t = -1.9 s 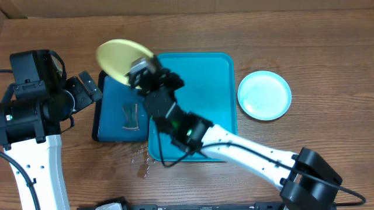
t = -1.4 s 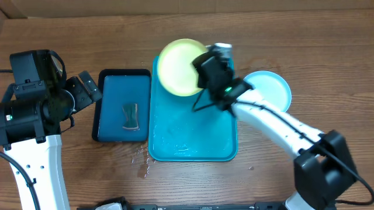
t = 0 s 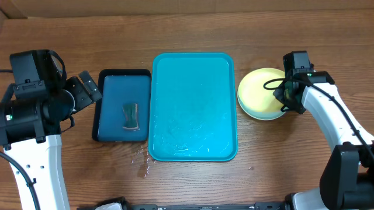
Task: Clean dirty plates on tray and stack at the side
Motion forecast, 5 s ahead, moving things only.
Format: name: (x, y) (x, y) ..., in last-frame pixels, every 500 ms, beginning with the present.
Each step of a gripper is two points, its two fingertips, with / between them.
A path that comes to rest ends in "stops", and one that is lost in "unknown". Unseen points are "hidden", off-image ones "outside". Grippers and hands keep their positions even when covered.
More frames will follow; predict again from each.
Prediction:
robot's right gripper: (287, 99)/(292, 103) (269, 92)/(294, 106) stops

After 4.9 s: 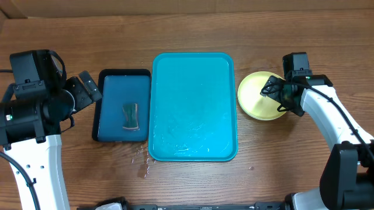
robot's right gripper: (268, 92)/(293, 105) (268, 92)/(293, 105) (268, 91)/(293, 104) (285, 41)/(312, 55) (319, 104)/(348, 108) (295, 109)/(321, 110) (300, 115)/(337, 109) (273, 115)/(305, 112) (269, 119)/(299, 116) stops

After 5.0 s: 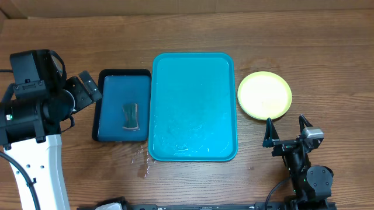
robot's left gripper: (60, 107)/(92, 87) (58, 107)/(91, 87) (60, 111)/(93, 91) (87, 104)/(118, 91) (68, 84)/(104, 75) (62, 117)/(101, 116) (84, 114)/(115, 115) (103, 121)/(130, 118) (104, 123)/(135, 123) stops

